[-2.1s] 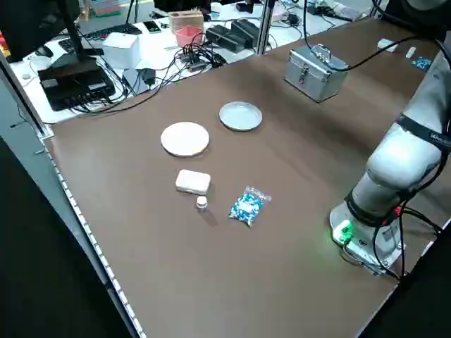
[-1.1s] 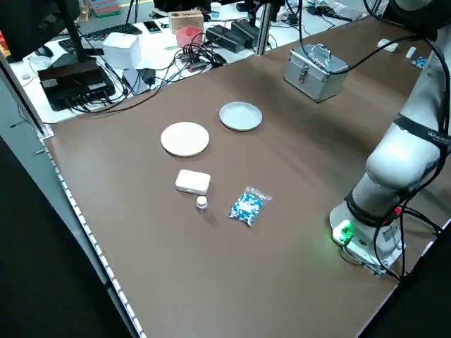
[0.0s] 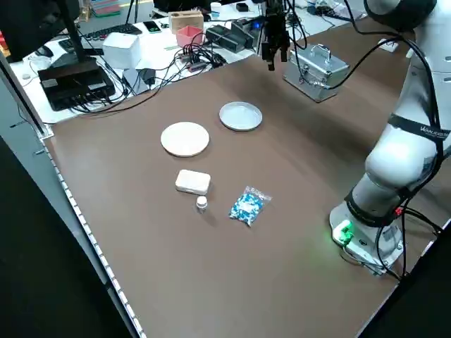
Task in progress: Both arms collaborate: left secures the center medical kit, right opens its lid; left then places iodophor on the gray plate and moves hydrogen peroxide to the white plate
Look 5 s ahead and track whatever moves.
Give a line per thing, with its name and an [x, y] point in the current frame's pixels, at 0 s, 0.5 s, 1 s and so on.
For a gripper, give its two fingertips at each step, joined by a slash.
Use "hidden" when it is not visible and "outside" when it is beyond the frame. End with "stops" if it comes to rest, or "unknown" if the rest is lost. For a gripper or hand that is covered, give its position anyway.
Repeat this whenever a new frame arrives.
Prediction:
black robot gripper: [271, 70]/[284, 61] [279, 75]/[285, 65] [286, 77]/[284, 67] [292, 79]/[284, 70] [301, 80]/[289, 71] [309, 81]/[294, 73] [311, 81]/[295, 74] [313, 80]/[296, 74] [309, 80]/[298, 76] [305, 80]/[300, 78] [304, 80]/[301, 78]

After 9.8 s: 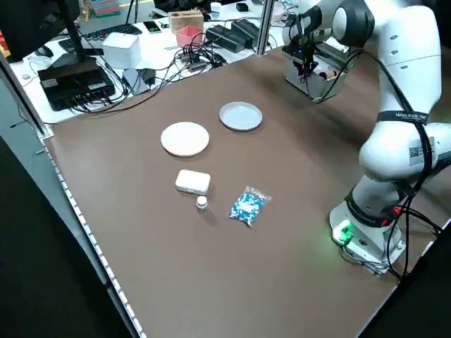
black robot gripper: [304, 80]/[301, 78] [304, 80]/[301, 78] [304, 80]/[301, 78] [305, 79]/[301, 77] [308, 74]/[299, 69] [311, 69]/[297, 62] [315, 63]/[299, 56] [321, 58]/[307, 52] [327, 53]/[315, 47] [333, 58]/[323, 52] [337, 63]/[327, 57]

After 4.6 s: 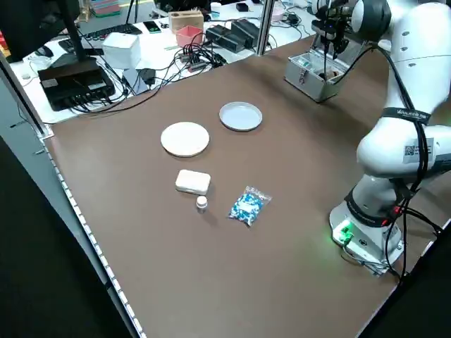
brown bottle with orange cap: [328, 75] [328, 75] [328, 75] [328, 75] [328, 75] [328, 75] [328, 75] [328, 74] [327, 66] [325, 58] [307, 50]
black robot gripper: [335, 59]/[325, 53] [337, 64]/[328, 58] [339, 69]/[330, 62] [340, 72]/[331, 66] [339, 74]/[330, 68] [338, 76]/[329, 71] [336, 77]/[329, 71] [334, 75]/[329, 70] [333, 67]/[328, 62] [332, 59]/[326, 53] [315, 50]/[310, 44]

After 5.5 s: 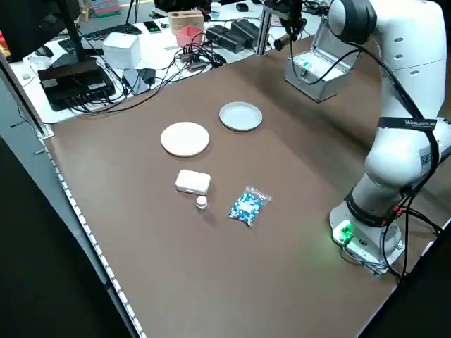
brown bottle with orange cap: [284, 41] [270, 46] [257, 50] [245, 57] [243, 69] [240, 82] [241, 92] [242, 102] [242, 111] stops
black robot gripper: [293, 41]/[288, 35] [279, 45]/[272, 40] [264, 50]/[257, 44] [252, 56]/[244, 51] [249, 69]/[240, 64] [246, 81]/[237, 77] [247, 92]/[238, 88] [247, 104]/[238, 99] [249, 113]/[239, 108] [252, 108]/[240, 100] [255, 89]/[250, 73]

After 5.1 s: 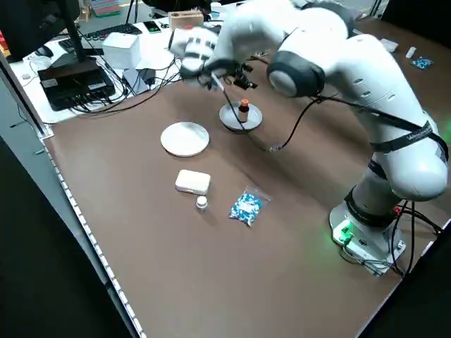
black robot gripper: [256, 87]/[252, 69] [282, 61]/[275, 51] [292, 54]/[290, 45] [299, 51]/[301, 41] [302, 51]/[306, 41] [306, 50]/[312, 41] [311, 49]/[318, 40] [313, 53]/[324, 44] [312, 60]/[324, 53] [311, 65]/[322, 59] [311, 68]/[320, 63]

